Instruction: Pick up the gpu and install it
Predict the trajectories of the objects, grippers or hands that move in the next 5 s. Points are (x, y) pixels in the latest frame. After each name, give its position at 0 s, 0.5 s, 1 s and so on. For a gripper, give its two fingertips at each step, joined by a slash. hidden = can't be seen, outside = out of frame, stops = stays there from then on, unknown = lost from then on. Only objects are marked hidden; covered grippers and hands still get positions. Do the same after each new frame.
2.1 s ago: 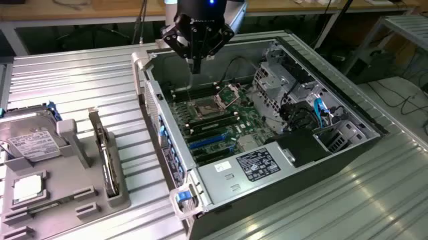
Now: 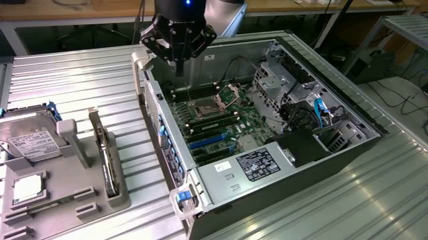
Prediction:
gripper: (179, 73)/(179, 73) (173, 74)/(173, 74) (169, 75)/(169, 75) (165, 76)/(165, 76) (161, 76)/(161, 76) (158, 77)/(158, 77) (155, 77)/(154, 77) (152, 78)/(151, 78) (148, 78)/(148, 78) (145, 79)/(145, 79) (142, 79)/(142, 80)

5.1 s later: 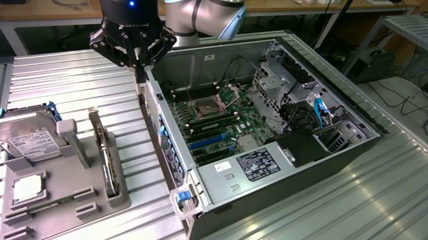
gripper: (141, 80)/(141, 80) (138, 80)/(138, 80) (135, 81)/(134, 81) (131, 81)/(130, 81) (125, 82)/(125, 82) (118, 83)/(118, 84) (112, 84)/(112, 84) (106, 85)/(106, 85) (101, 86)/(100, 86) (95, 87)/(95, 87) (89, 88)/(88, 89)

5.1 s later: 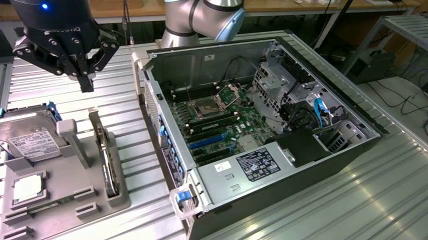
gripper: (88, 89)/(87, 89) (81, 90)/(80, 90) (77, 90)/(77, 91) (77, 90)/(77, 90) (77, 90)/(77, 90) (81, 90)/(73, 91) (91, 88)/(62, 92) (93, 88)/(59, 93) (93, 90)/(59, 95) (94, 91)/(59, 98) (95, 96)/(60, 104)

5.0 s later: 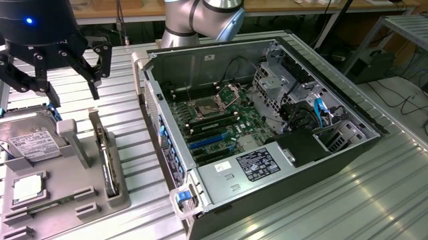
gripper: (95, 96)/(60, 104) (96, 102)/(60, 110) (96, 104)/(60, 112) (96, 106)/(61, 114) (97, 108)/(61, 117) (97, 109)/(61, 118) (97, 110)/(61, 119) (98, 111)/(62, 120) (98, 114)/(62, 122) (99, 116)/(63, 125) (100, 120)/(64, 129)

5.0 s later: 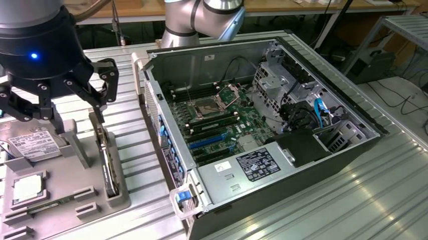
gripper: (100, 120)/(64, 129) (100, 121)/(64, 131) (101, 123)/(65, 132) (101, 125)/(65, 134) (101, 126)/(65, 136) (102, 127)/(66, 137) (102, 129)/(66, 139) (102, 131)/(66, 141) (103, 132)/(67, 142) stops

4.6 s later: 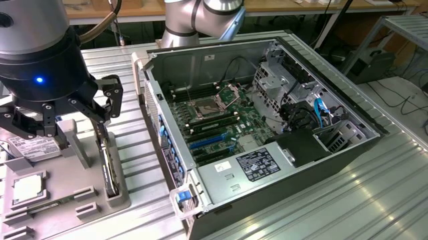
gripper: (103, 134)/(67, 144) (104, 136)/(68, 146) (104, 137)/(68, 147) (105, 138)/(69, 149) (105, 139)/(69, 150) (106, 140)/(70, 150) (107, 140)/(72, 151) (111, 140)/(76, 150) (112, 141)/(78, 151) (115, 141)/(82, 151) (116, 140)/(83, 150)

